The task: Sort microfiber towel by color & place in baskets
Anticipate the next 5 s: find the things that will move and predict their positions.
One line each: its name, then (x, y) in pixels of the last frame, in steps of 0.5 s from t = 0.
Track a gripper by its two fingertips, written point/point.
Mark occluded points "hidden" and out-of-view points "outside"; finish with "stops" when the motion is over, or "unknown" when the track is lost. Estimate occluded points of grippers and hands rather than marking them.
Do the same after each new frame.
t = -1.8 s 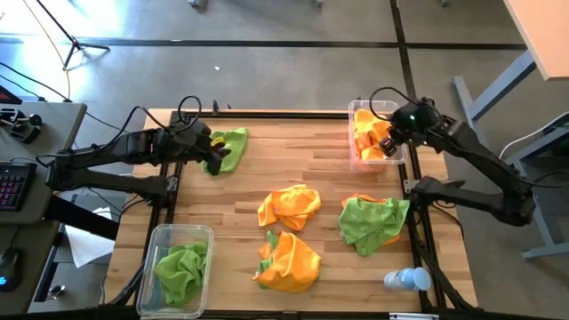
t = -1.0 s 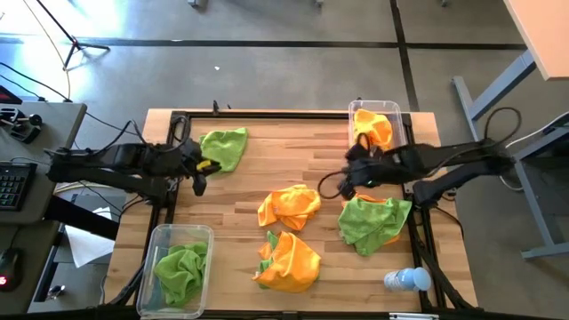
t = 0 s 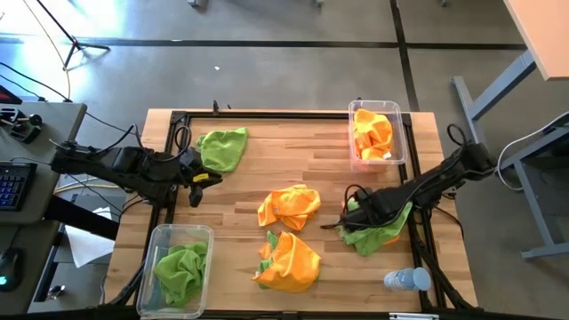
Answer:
green microfiber towel: (372, 224) (365, 223) (357, 222) (322, 189) (299, 172) (295, 169) (286, 170) (268, 170) (250, 170) (226, 207) (203, 244)
robot's left gripper: (222, 177)/(222, 180) (222, 179)/(222, 182) (223, 176)/(223, 180) (241, 163)/(243, 178) (272, 146)/(275, 161) (303, 152)/(306, 168) (302, 163)/(305, 174) (292, 165)/(292, 165) (265, 163)/(265, 163) (224, 199)/(224, 199) (194, 257)/(194, 257)
robot's right gripper: (358, 220)/(367, 218) (362, 221)/(363, 221) (360, 200)/(360, 200) (333, 172)/(333, 172) (309, 157)/(309, 157) (299, 157)/(299, 157) (301, 167)/(301, 167) (311, 167)/(311, 167) (314, 181)/(316, 172) (316, 187)/(319, 180) (301, 199)/(306, 193)

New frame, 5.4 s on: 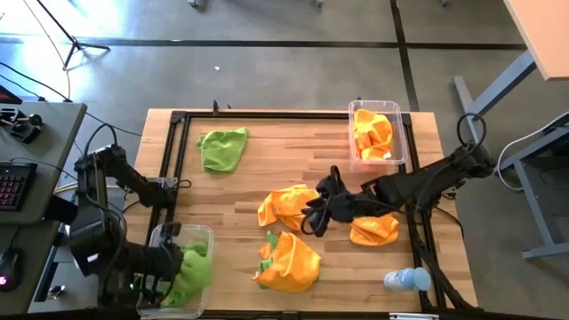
green microfiber towel: (184, 274) (168, 267) (168, 265) (171, 265) (174, 265) (176, 265) (177, 267) (178, 268) stops
robot's left gripper: (193, 268)/(193, 268) (178, 267)/(178, 267) (186, 274)/(186, 274) (189, 273)/(189, 273) (188, 268)/(188, 273) (185, 267)/(183, 277) (168, 266)/(167, 276) (166, 263)/(164, 274) (181, 263)/(181, 266) (189, 271)/(189, 271) (188, 275)/(187, 280)
robot's right gripper: (302, 210)/(306, 204) (307, 223)/(311, 217) stops

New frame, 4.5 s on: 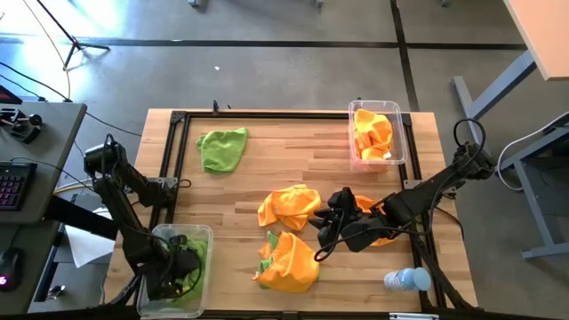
orange microfiber towel: (290, 206) (290, 206) (290, 206) (290, 206) (290, 206) (288, 207) (288, 207) (298, 189) (319, 171) (342, 155) (364, 139)
robot's left gripper: (189, 271)/(189, 271) (188, 275)/(187, 280) (178, 271)/(178, 278) (183, 258)/(182, 261) (207, 228)/(207, 230) (220, 206)/(220, 208) (226, 194)/(227, 196) (233, 182)/(234, 184) (245, 179)/(246, 180) (264, 181)/(264, 181) (264, 172)/(264, 172)
robot's right gripper: (309, 220)/(314, 214) (309, 220)/(314, 214) (310, 220)/(315, 213) (307, 213)/(312, 207) (291, 202)/(295, 193) (294, 210)/(294, 195) (298, 212)/(297, 203) (314, 189)/(314, 186) (345, 144)/(345, 142) (387, 125)/(387, 125) (383, 129)/(383, 129)

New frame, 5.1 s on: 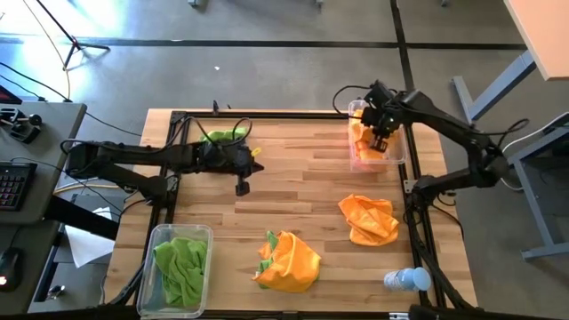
robot's left gripper: (264, 169)/(264, 169) (263, 162)/(263, 162) (263, 158)/(263, 158) (263, 158)/(263, 158) (257, 140)/(257, 140) (250, 128)/(255, 135) (236, 139)/(246, 146) (234, 132)/(245, 139) (240, 131)/(248, 139) (227, 139)/(235, 148) (231, 133)/(241, 140)
robot's right gripper: (377, 132)/(377, 132) (371, 149)/(371, 147) (367, 137)/(369, 131) (373, 130)/(379, 117) (377, 121)/(388, 111) (385, 120)/(398, 111) (384, 118)/(397, 109) stops

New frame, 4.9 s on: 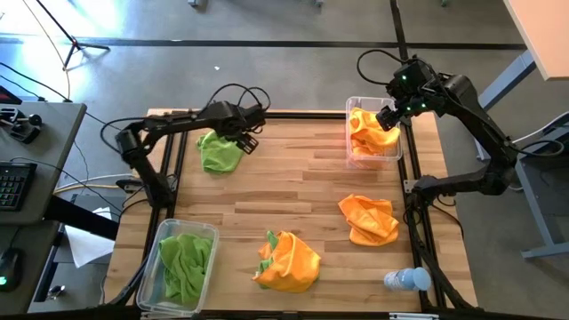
green microfiber towel: (222, 149) (222, 149) (222, 149) (228, 149) (238, 159) (232, 169) (217, 197) (208, 239) (198, 251) (188, 263) (184, 267)
robot's left gripper: (230, 132)/(239, 140) (220, 151)/(232, 156) (212, 164)/(224, 166) (206, 164)/(218, 165) (226, 174)/(227, 174) (212, 163)/(212, 163) (215, 194)/(215, 194) (176, 247)/(176, 247) (138, 267)/(138, 267) (173, 252)/(173, 252) (182, 262)/(182, 262)

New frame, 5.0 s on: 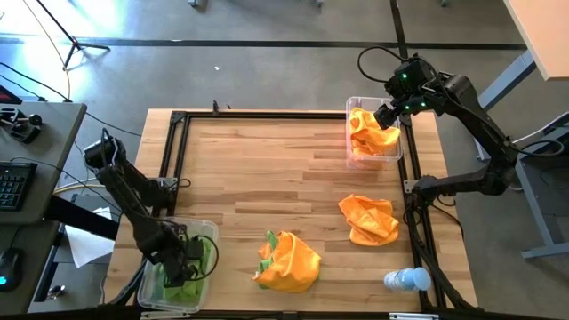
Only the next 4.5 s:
robot's left gripper: (182, 262)/(182, 262) (178, 277)/(178, 277) (182, 273)/(182, 277) (174, 271)/(175, 279) (161, 260)/(163, 267) (168, 251)/(171, 258) (197, 217)/(200, 225) (232, 193)/(234, 202) (235, 187)/(236, 194) (235, 193)/(234, 201)
robot's right gripper: (378, 114)/(391, 105) (378, 113)/(391, 104) (378, 113)/(390, 104) (378, 113)/(390, 104) (378, 113)/(390, 104) (369, 122)/(380, 113) (347, 144)/(355, 131) (325, 171)/(334, 159) (304, 215)/(308, 199) (293, 245)/(298, 229)

